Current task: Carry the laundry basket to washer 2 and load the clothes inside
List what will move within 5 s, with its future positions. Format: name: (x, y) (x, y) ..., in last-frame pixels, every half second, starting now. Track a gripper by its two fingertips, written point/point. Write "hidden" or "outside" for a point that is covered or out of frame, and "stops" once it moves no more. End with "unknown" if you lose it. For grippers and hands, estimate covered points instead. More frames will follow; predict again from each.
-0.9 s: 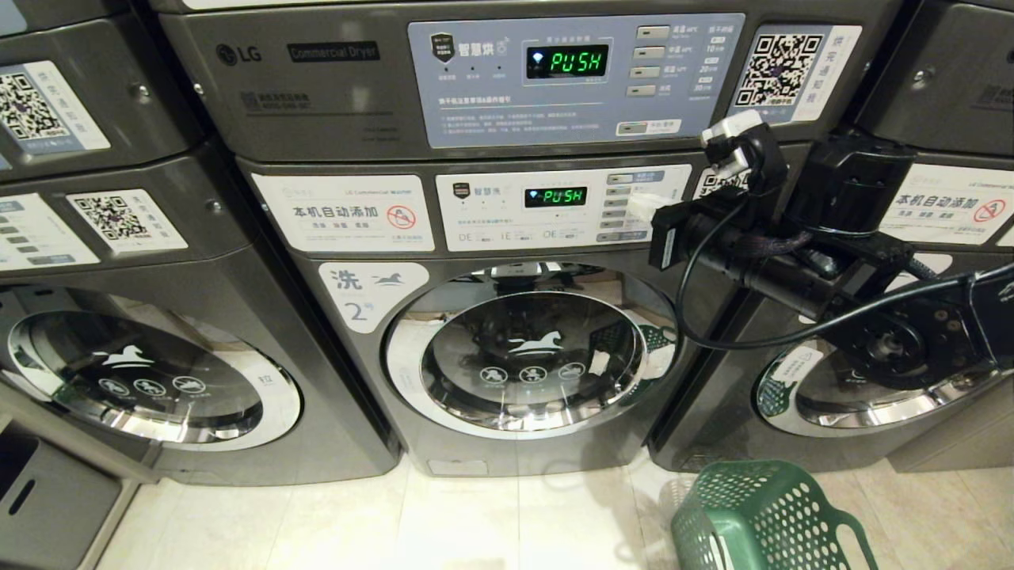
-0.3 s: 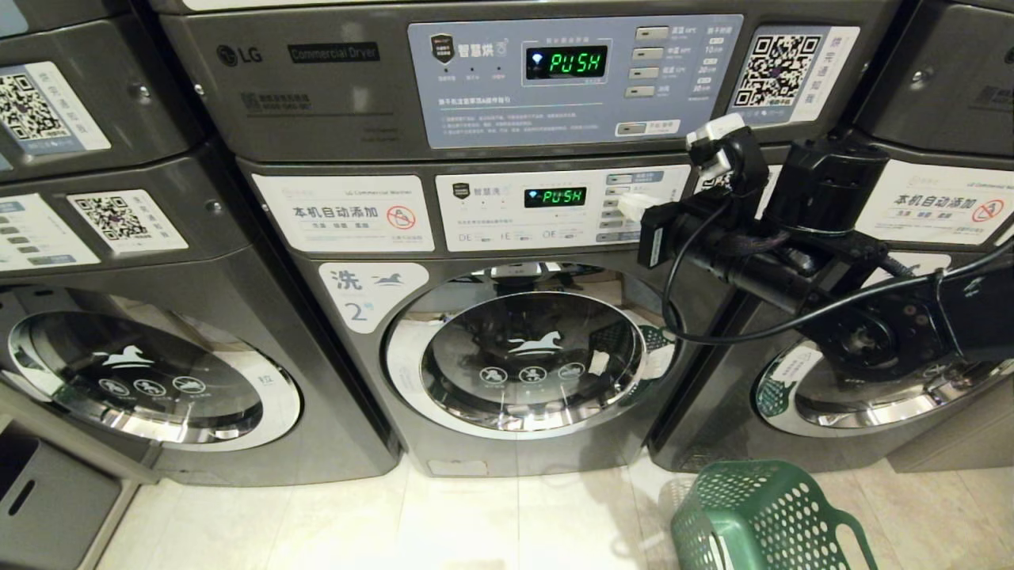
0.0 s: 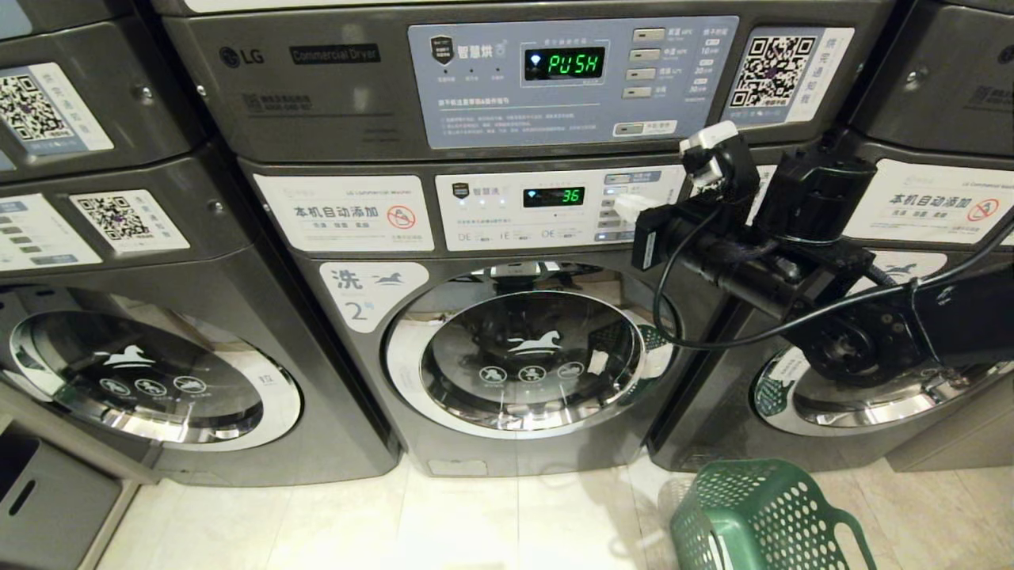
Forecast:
robot's right gripper: (625, 197)/(627, 196) (632, 226)/(635, 225) (637, 272)/(639, 271) (629, 258)/(631, 257) (620, 241)/(623, 240) (613, 233)/(615, 232) (614, 230)/(616, 229) (625, 229)/(627, 228) (632, 231)/(634, 231) (625, 253)/(628, 252) (725, 312)/(728, 310)

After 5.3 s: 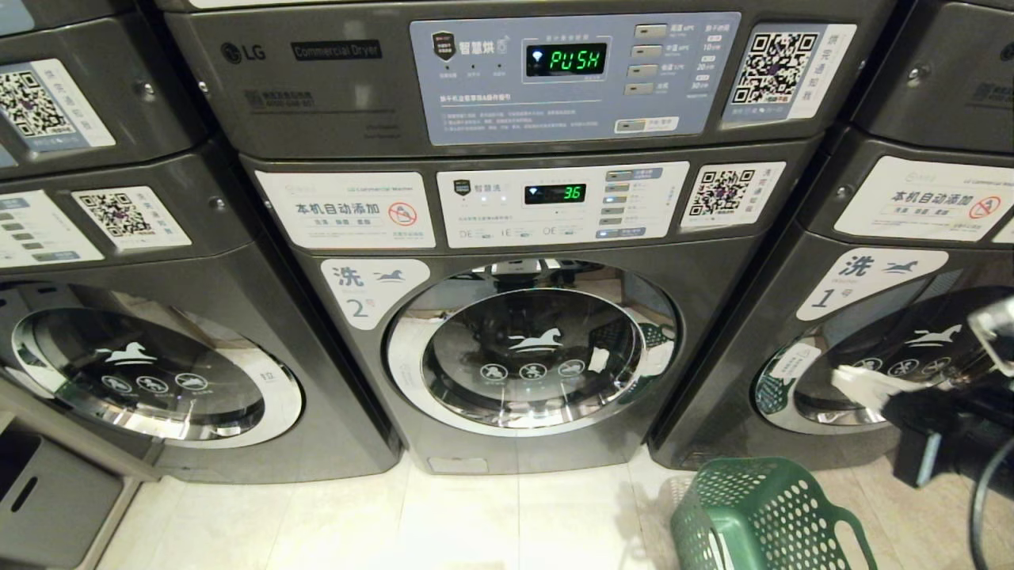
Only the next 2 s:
robot's right gripper: (843, 368)/(846, 367) outside outside outside outside

